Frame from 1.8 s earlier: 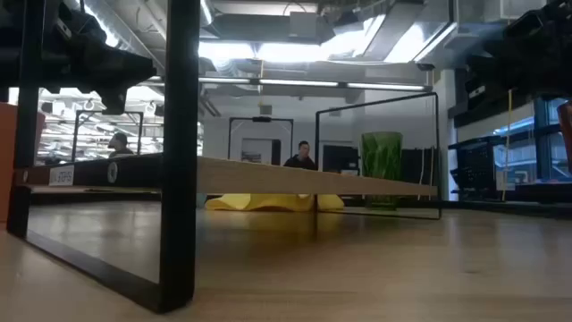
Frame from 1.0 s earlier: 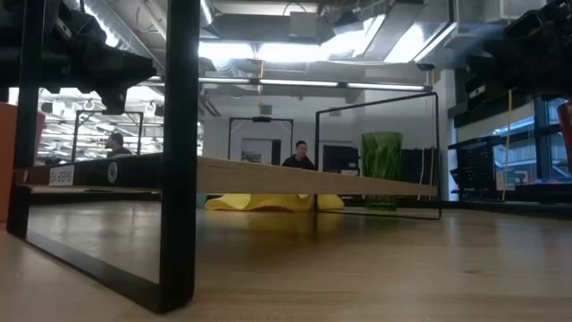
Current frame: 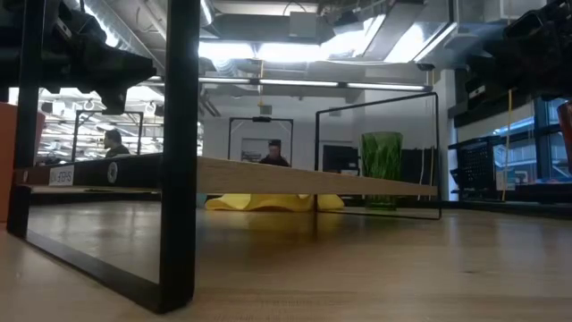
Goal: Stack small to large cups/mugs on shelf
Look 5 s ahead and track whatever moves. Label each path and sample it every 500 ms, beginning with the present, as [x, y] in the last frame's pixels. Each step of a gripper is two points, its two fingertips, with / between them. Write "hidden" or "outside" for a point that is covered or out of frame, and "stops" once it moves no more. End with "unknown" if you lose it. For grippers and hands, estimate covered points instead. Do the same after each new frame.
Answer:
robot's right gripper: [481, 48]/[465, 59] [482, 42]/[467, 57] outside outside [386, 50]/[392, 53] [394, 115]/[400, 119] [387, 132]/[398, 138] [384, 139]/[395, 143] [381, 129]/[391, 135] [380, 132]/[389, 137] [387, 150]/[397, 154]

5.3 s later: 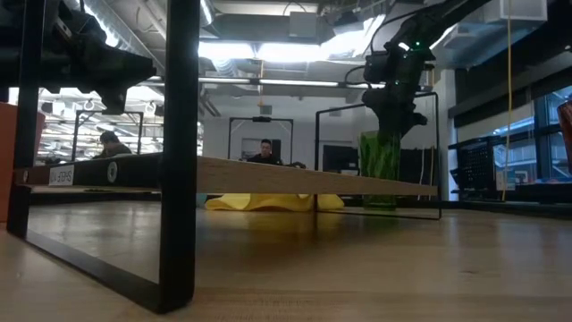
green faceted tumbler: [380, 170] [376, 159] [357, 106] [344, 47] [350, 71] [355, 119] [367, 124] stops
wooden shelf with black metal frame: [234, 170] [234, 170] [234, 170] [235, 170] [235, 170] [235, 170] [248, 171] [262, 172] stops
robot's right gripper: [381, 143]/[388, 146] [383, 143]/[383, 143] [356, 77]/[356, 77] [358, 33]/[358, 33] [362, 52]/[362, 52] [357, 102]/[357, 102] [365, 98]/[365, 98] [366, 97]/[366, 97] [365, 95]/[365, 98] [366, 87]/[368, 92] outside/[389, 11]

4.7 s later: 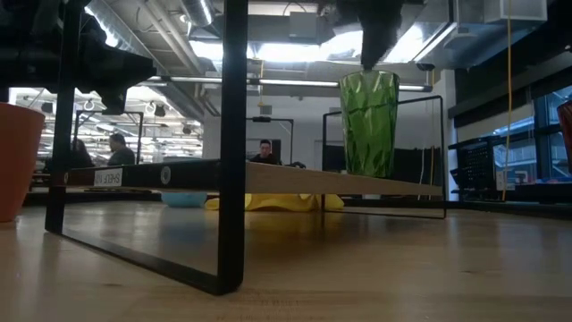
red faceted tumbler: [568, 143] [568, 143] [568, 143] [568, 143] [568, 143] [568, 143] [568, 143] [568, 143] [566, 133] [559, 107] [552, 80]
robot's right gripper: [364, 66]/[366, 71] outside outside outside/[562, 44] outside outside outside outside outside outside [542, 58]/[542, 58]

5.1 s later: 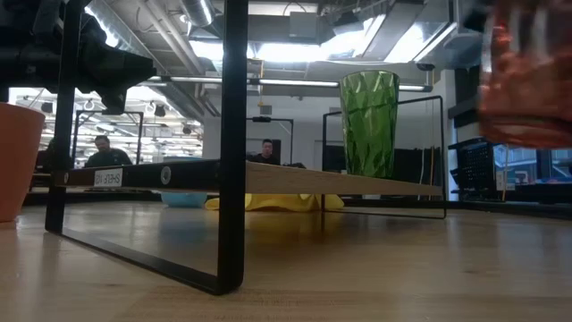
red faceted tumbler: [534, 70] [395, 64] [361, 90] [354, 89] [362, 87] [350, 102] [337, 114] [335, 120] [336, 124] stops
robot's right gripper: [514, 48]/[514, 48] [391, 53]/[391, 53] [378, 63]/[378, 63] [390, 62]/[390, 62] [382, 69]/[383, 69] [383, 66]/[384, 66] [370, 84]/[371, 84] [363, 84]/[374, 85] [368, 83]/[380, 84] outside outside

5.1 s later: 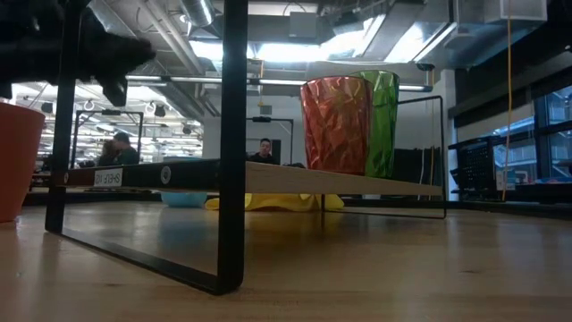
orange plastic cup: [9, 161] [9, 161] [9, 161] [9, 161] [9, 161] [9, 161] [9, 161] [9, 161] [9, 161] [9, 161] [6, 149]
robot's left gripper: [153, 50]/[149, 42] outside outside outside outside [18, 79]/[16, 70] [27, 78]/[25, 71] [42, 89]/[37, 82] [24, 105]/[10, 91] [10, 120]/outside [14, 144]/outside
robot's right gripper: outside outside outside outside outside outside outside outside outside outside/[258, 5] outside/[258, 6]

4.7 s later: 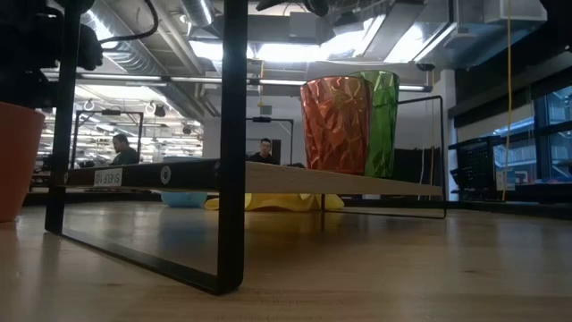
orange plastic cup: [9, 161] [4, 141] [52, 114] [134, 85] [207, 65] [243, 86] [278, 108] [286, 113] stops
robot's left gripper: [14, 130]/outside [9, 145]/outside [39, 121]/[39, 121] [164, 58]/[164, 58] [213, 61]/[213, 61] [267, 77]/[267, 76] [280, 107]/[280, 107] [280, 107]/[281, 105] [265, 88]/[266, 86] [202, 110]/[203, 109] [189, 129]/[185, 130]
robot's right gripper: outside/[258, 5] outside/[261, 10] [253, 2]/[263, 16] outside outside outside outside outside outside outside outside

